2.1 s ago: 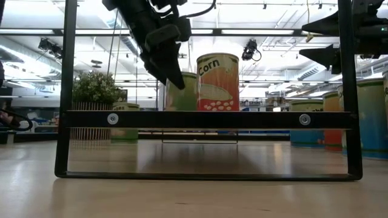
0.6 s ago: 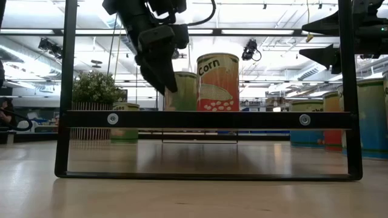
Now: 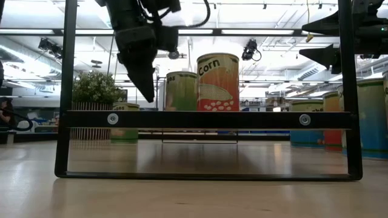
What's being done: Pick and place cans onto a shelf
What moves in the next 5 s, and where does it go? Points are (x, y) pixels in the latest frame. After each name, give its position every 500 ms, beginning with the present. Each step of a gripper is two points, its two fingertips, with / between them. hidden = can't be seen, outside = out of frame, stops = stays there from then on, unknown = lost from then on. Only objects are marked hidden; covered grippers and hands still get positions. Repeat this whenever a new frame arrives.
green can: (181, 95) (202, 95) (202, 95) (202, 95) hidden (227, 96) stops
robot's left gripper: (151, 102)/(152, 98) (184, 81)/(185, 79) (172, 79)/(174, 88) (183, 66)/(188, 79) (190, 63)/(194, 76) (197, 74)/(202, 85) (191, 65)/(195, 79) (136, 77)/(146, 81) (94, 112)/(110, 117) (111, 122)/(127, 125) (115, 120)/(131, 119)

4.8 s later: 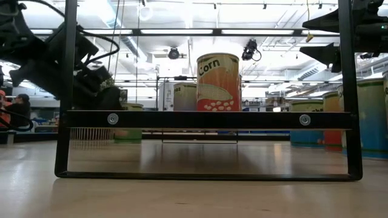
green can: (129, 123) (129, 123) (133, 113) (138, 103) (143, 93) (158, 80) (172, 79) (177, 92) (175, 96) stops
robot's left gripper: (114, 120)/(130, 120) (120, 118)/(135, 121) (126, 117)/(140, 119) (136, 100)/(145, 100) (146, 95)/(145, 87) (161, 76)/(159, 68) (174, 80)/(177, 74) (175, 95)/(179, 91) (172, 99)/(179, 94) (172, 99)/(179, 94) (173, 96)/(180, 92)

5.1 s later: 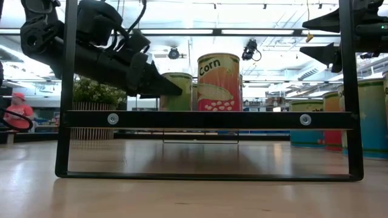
green can: (176, 96) (179, 94) (179, 94) (180, 94) (180, 94) (180, 94) (188, 94) (188, 94) (188, 94) (190, 96) (190, 97)
robot's left gripper: (174, 96)/(181, 92) (178, 96)/(184, 91) (180, 92)/(185, 86) (184, 61)/(189, 53) (165, 56)/(166, 47) (157, 96)/(163, 93) (160, 100)/(169, 95) (165, 99)/(168, 84) (170, 91)/(171, 69) (194, 99)/(200, 88) (192, 102)/(201, 93)

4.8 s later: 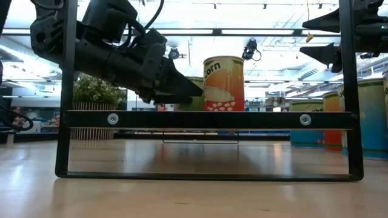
robot's left gripper: (192, 101)/(201, 94) (193, 99)/(198, 92) (189, 81)/(193, 69) (180, 42)/(181, 34) (154, 19)/(153, 11) (143, 10)/outside (142, 8)/outside (142, 11)/outside (142, 15)/outside (142, 21)/outside (145, 64)/(147, 58)
robot's right gripper: (302, 26)/(300, 49) (302, 26)/(300, 49) (302, 26)/(300, 49) (302, 26)/(300, 49) (304, 17)/(301, 44) (285, 43)/(284, 68) (241, 59)/(247, 65) (232, 62)/(238, 60) (250, 85)/(253, 80) (238, 88)/(246, 84) (251, 95)/(249, 87)

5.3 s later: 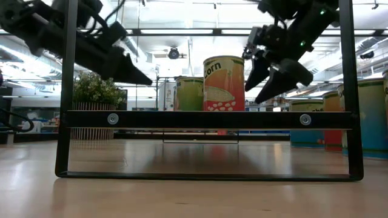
orange corn can: (224, 86) (224, 86) (224, 86) (224, 86) (224, 86) (224, 86) (223, 86) (220, 85) (218, 85) (211, 84) (199, 82)
robot's left gripper: (146, 83)/(152, 83) (149, 82)/(157, 82) (152, 84)/(158, 80) (151, 84)/(158, 79) (153, 88)/(157, 80) stops
robot's right gripper: (255, 101)/(245, 89) (241, 108)/(232, 92) (239, 95)/(236, 86) (230, 87)/(232, 80) (238, 83)/(237, 76) (247, 83)/(246, 78) (235, 80)/(232, 77) (245, 77)/(235, 73) (234, 77)/(225, 59) (228, 75)/(217, 55) (224, 81)/(210, 59)

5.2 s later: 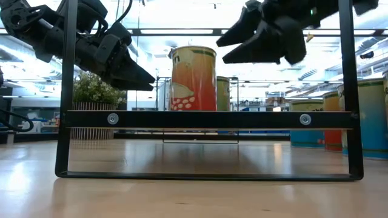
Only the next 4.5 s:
blue can: (307, 123) (307, 123) (307, 123) (310, 123) (306, 112) (268, 74) (241, 72) (235, 88) stops
robot's left gripper: (153, 89)/(155, 81) (152, 91)/(154, 82) (152, 91)/(154, 83) (152, 91)/(154, 83) (152, 91)/(154, 84) (152, 92)/(153, 85) (151, 93)/(152, 86) stops
robot's right gripper: (222, 61)/(218, 45) (251, 97)/(263, 93) (279, 115)/(295, 113) (295, 119)/(311, 118) (293, 110)/(304, 110) (261, 64)/(268, 72) (234, 58)/(226, 65) (232, 83)/(223, 84) (225, 70)/(217, 69) (241, 55)/(232, 52)

